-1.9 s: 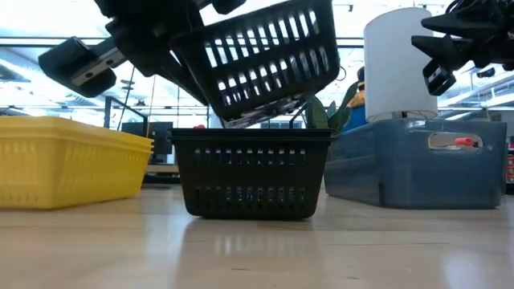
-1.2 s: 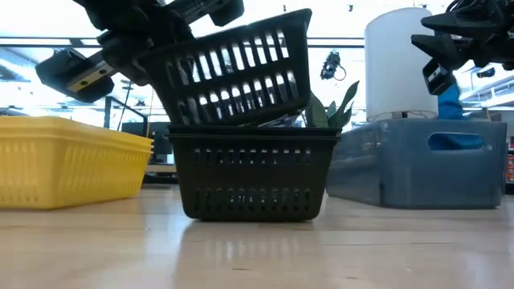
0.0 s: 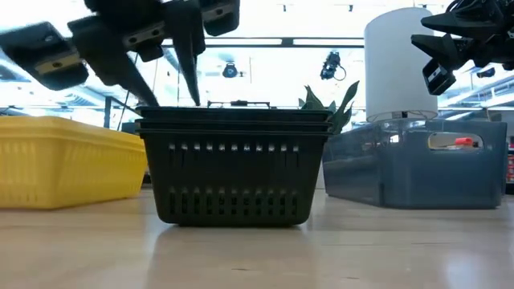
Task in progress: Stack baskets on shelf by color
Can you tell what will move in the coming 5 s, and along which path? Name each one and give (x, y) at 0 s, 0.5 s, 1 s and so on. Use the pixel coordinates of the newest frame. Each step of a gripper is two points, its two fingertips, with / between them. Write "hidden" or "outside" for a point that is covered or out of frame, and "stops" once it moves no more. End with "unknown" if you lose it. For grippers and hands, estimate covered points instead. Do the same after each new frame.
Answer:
stack of yellow baskets: (66, 162) (66, 162) (66, 162) (66, 162) (66, 162) (66, 162) (65, 162) (64, 160) (68, 146) (105, 120) (135, 125)
robot's left gripper: (196, 103)/(163, 116) (203, 32)/(192, 29) (79, 73)/(71, 69) outside (19, 91)/outside (23, 134)/outside (14, 176)/outside (1, 178)/outside (13, 154)/(11, 154) (98, 120)/(97, 120) (120, 134)/(120, 134)

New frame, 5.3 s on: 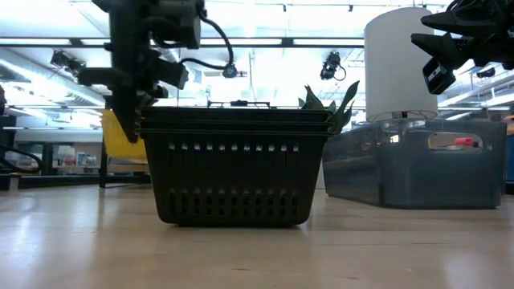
stack of yellow baskets: (143, 135) (153, 141) (152, 143) (151, 144) (150, 145) (148, 146) (148, 146) (149, 147) stops
robot's left gripper: (134, 141)/(133, 141) (145, 145)/(145, 145) (146, 147)/(146, 147) (135, 144)/(129, 146) (151, 129)/(142, 133) (151, 117)/(142, 125) (149, 123)/(144, 129) (150, 122)/(145, 128) (152, 123)/(148, 128) (152, 119)/(149, 125) (153, 124)/(150, 129)

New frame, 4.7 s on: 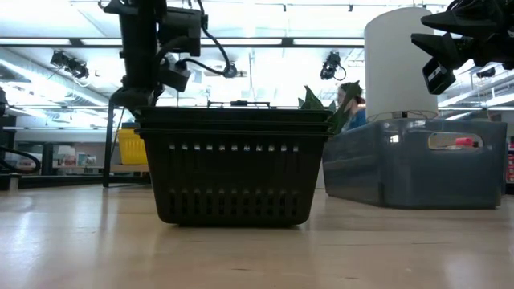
robot's left gripper: (149, 123)/(146, 128) (154, 133)/(154, 135) (149, 136)/(146, 137) (171, 111)/(170, 112) (161, 127)/(158, 130) (151, 136)/(147, 138) (157, 127)/(151, 133) (190, 111)/(182, 114) (202, 109)/(198, 99) (239, 101)/(232, 85) (256, 37)/outside

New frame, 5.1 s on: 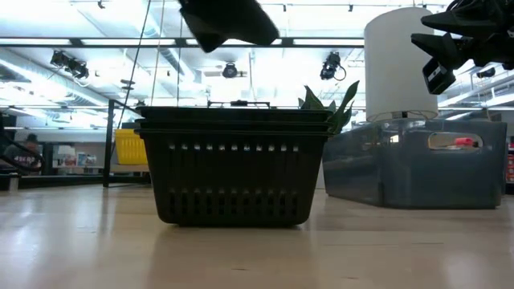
black slotted basket: (234, 159) (234, 159) (233, 159) (232, 159) (229, 125) (219, 92) (208, 100) (199, 125) (198, 135) (197, 145) (196, 146)
stack of black slotted baskets: (234, 172) (234, 172) (233, 172) (232, 173) (229, 136) (219, 99) (208, 105) (199, 130) (198, 140) (197, 149) (196, 150)
robot's left gripper: (267, 38)/outside (258, 114)/(244, 86) (254, 133)/(242, 124) (226, 169)/(211, 174) (211, 152)/(209, 152) (217, 67)/(216, 67) (195, 113)/(195, 113) (196, 128)/(195, 128) (201, 139)/(201, 139) (190, 148)/(190, 149) (189, 147)/(188, 149)

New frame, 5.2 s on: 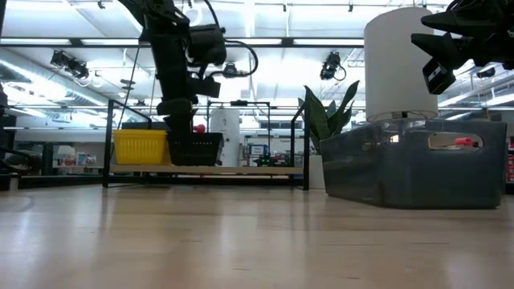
robot's left gripper: (190, 143)/(189, 147) (200, 114)/(197, 116) (188, 66)/(185, 61) (149, 61)/(145, 55) (132, 79)/(127, 74) (122, 86)/(118, 81) (122, 76)/(117, 70) stops
robot's right gripper: (420, 23)/(409, 38) (420, 23)/(409, 38) (420, 23)/(409, 38) (417, 18)/(406, 34) (408, 19)/(400, 36) (378, 71)/(381, 79) (366, 116)/(375, 120) (361, 146)/(382, 151) (360, 169)/(373, 171) (372, 173)/(374, 173) (376, 157)/(377, 157)

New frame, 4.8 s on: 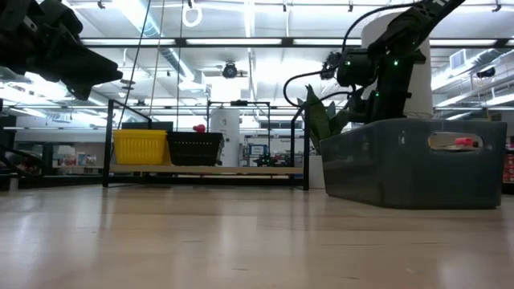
translucent gray bin: hidden (417, 141) (404, 109) (390, 64) (384, 39) (384, 38) (410, 57) (412, 70) (414, 85) (412, 89) (411, 89)
robot's right gripper: (374, 163)/(375, 164) (376, 136)/(377, 136) (362, 78)/(362, 78) (350, 2)/(350, 3) outside outside (414, 44)/(413, 45) (417, 63)/(416, 64) (424, 84)/(422, 85) (420, 85)/(419, 85) (419, 85)/(418, 85)

